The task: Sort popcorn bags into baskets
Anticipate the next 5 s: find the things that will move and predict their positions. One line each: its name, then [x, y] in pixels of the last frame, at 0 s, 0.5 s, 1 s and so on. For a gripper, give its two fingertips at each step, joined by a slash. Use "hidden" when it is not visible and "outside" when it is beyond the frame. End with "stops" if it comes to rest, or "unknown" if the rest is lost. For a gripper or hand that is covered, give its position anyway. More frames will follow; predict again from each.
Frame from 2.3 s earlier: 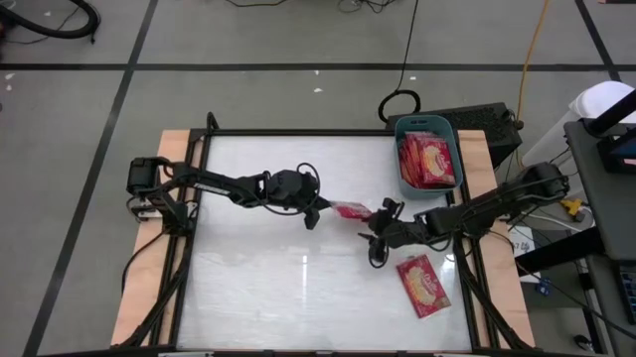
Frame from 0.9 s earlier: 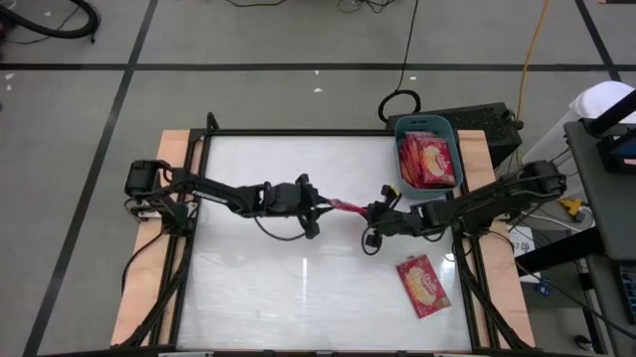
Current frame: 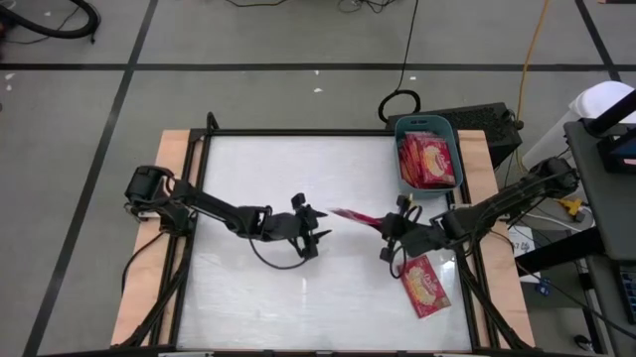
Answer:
red popcorn bag: [356, 216] [357, 214] [359, 225] [360, 233] [360, 236] [361, 235] [367, 222] [379, 202] [413, 160] [433, 154] [443, 155]
robot's left gripper: [327, 215]/[331, 230] [340, 221]/[344, 236] [345, 227]/[348, 242] [350, 225]/[351, 242] [351, 234]/[351, 236] [352, 236]/[351, 238] [352, 236]/[352, 237] [335, 217]/[336, 229] [328, 233]/[329, 243] [331, 242]/[331, 251] [332, 244]/[332, 253]
robot's right gripper: [368, 222]/[368, 221] [366, 221]/[366, 221] [367, 234]/[368, 233] [367, 241]/[367, 240] [365, 247]/[366, 244] [370, 262]/[371, 253] [378, 250]/[378, 249] [393, 220]/[394, 220] [425, 181]/[425, 181] [450, 172]/[451, 172] [453, 174]/[453, 174]

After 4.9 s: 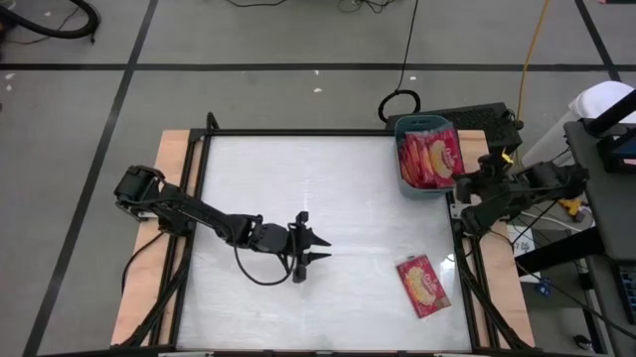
red popcorn bag: [443, 155] [444, 154] [445, 154] [438, 159] [422, 162] [387, 166] [365, 168] stops
robot's left gripper: [331, 245]/[331, 254] [337, 241]/[336, 251] [339, 232]/[339, 241] [340, 232]/[339, 241] [339, 232]/[338, 242] [335, 238]/[334, 247] [329, 190]/[332, 198] [339, 174]/[342, 181] [351, 168]/[354, 175] [346, 169]/[348, 173] [347, 163]/[347, 163]
robot's right gripper: [453, 174]/[454, 174] [451, 170]/[451, 170] [452, 169]/[453, 169] [452, 167]/[454, 167] [458, 155]/[461, 155] [403, 172]/[405, 170] [365, 207]/[367, 205] [369, 201]/[371, 199] [374, 203]/[376, 200] [380, 209]/[383, 206] [380, 210]/[383, 207]

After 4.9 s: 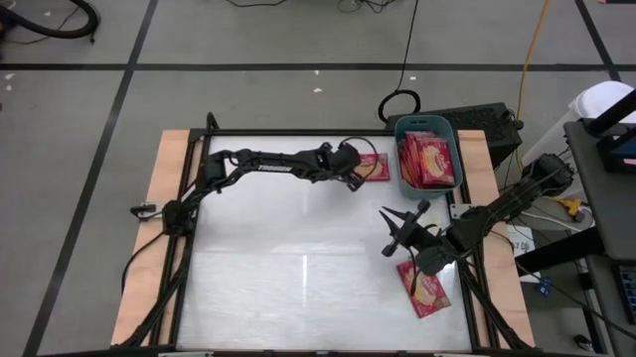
red popcorn bag: [365, 168] [365, 168] [363, 169] [352, 178] [339, 185] [339, 185] [339, 185] [340, 185] [342, 189] [342, 199] [341, 212]
robot's left gripper: [350, 163]/[350, 163] [348, 167]/[348, 167] [341, 179]/[341, 179] [320, 201]/[320, 202] [286, 211]/[286, 211] [305, 183]/[307, 189] [310, 170]/[314, 186] [312, 176]/[314, 188] [319, 182]/[319, 183] [321, 192]/[321, 192] [321, 207]/[321, 207]
robot's right gripper: [380, 209]/[383, 207] [379, 211]/[382, 208] [379, 211]/[381, 208] [379, 211]/[381, 208] [378, 215]/[380, 212] [374, 226]/[375, 223] [374, 224]/[376, 221] [374, 224]/[375, 220] [373, 224]/[375, 221] [361, 223]/[363, 220] [357, 224]/[361, 213]

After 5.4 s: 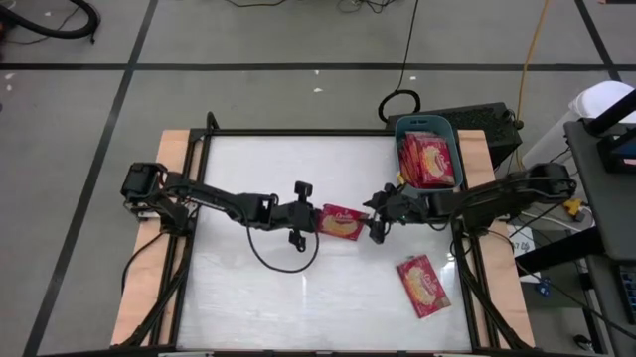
red popcorn bag: [341, 222] [340, 223] [343, 213] [370, 177] [418, 147] [443, 143] [445, 147] [444, 149] [445, 153] [445, 157] [441, 158]
robot's left gripper: [321, 209]/[321, 209] [320, 207]/[320, 207] [300, 194]/[302, 202] [294, 197]/[299, 206] [304, 212]/[309, 221] [308, 217]/[312, 226] [312, 217]/[317, 226] stops
robot's right gripper: [356, 219]/[362, 205] [353, 223]/[353, 221] [357, 216]/[357, 216] [382, 184]/[383, 184] [435, 159]/[436, 159] [449, 151]/[450, 151] [447, 161]/[448, 161] [444, 165]/[448, 164] [442, 165]/[452, 164] [445, 162]/[457, 159] [422, 161]/[433, 157]

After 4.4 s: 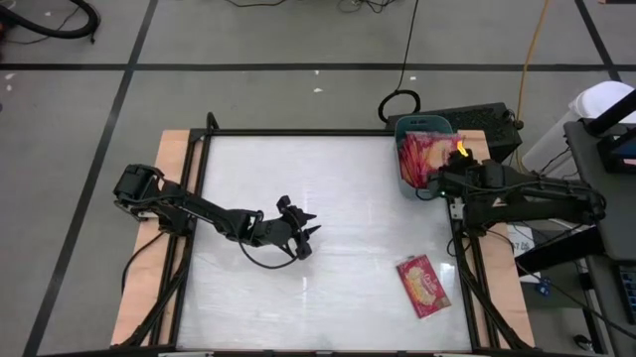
red popcorn bag: [423, 287] [423, 287] [423, 287] [423, 287] [417, 287] [401, 286] [389, 280] [390, 280] [387, 279] [383, 279] [379, 279]
robot's left gripper: [317, 216]/[321, 225] [317, 215]/[321, 225] [318, 225]/[321, 235] [318, 228]/[321, 238] [317, 239]/[320, 250] [316, 245]/[318, 256] [324, 248]/[326, 259] [349, 260]/[350, 270] [350, 249]/[351, 266] [348, 257]/[348, 269] [353, 267]/[353, 268]
robot's right gripper: [444, 163]/[456, 160] [430, 160]/[441, 156] [376, 207]/[380, 200] [390, 264]/[392, 257] [405, 276]/[406, 269] [372, 278]/[375, 272] [359, 269]/[362, 262] [397, 276]/[401, 270] [387, 279]/[391, 273] [382, 280]/[386, 274] [383, 277]/[386, 271]

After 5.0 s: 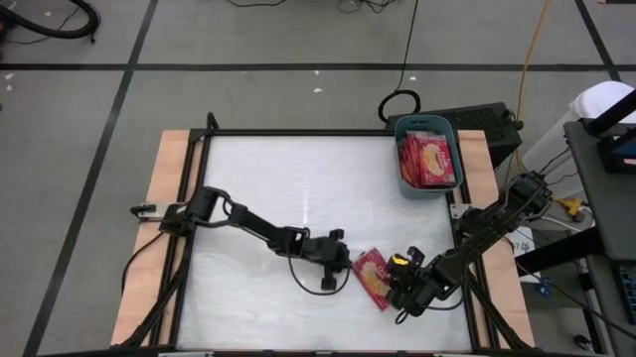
red popcorn bag: [379, 279] [379, 279] [377, 277] [374, 276] [373, 276] [369, 261] [369, 251] [371, 252] [372, 254] [368, 249] [354, 233]
robot's left gripper: [353, 266]/[353, 268] [353, 265]/[353, 265] [357, 262]/[357, 262] [358, 261]/[358, 261] [360, 259]/[360, 259] [348, 229]/[349, 235] [325, 225]/[327, 233] [344, 241]/[347, 255] [363, 243]/[365, 260] [370, 250]/[370, 253] [354, 230]/[354, 233]
robot's right gripper: [383, 277]/[386, 271] [381, 273]/[384, 267] [382, 278]/[386, 269] [380, 269]/[385, 253] [380, 273]/[379, 263] [377, 255]/[377, 254] [380, 245]/[380, 245] [379, 249]/[379, 249] [379, 250]/[379, 249] [380, 249]/[380, 247] [383, 255]/[385, 240]

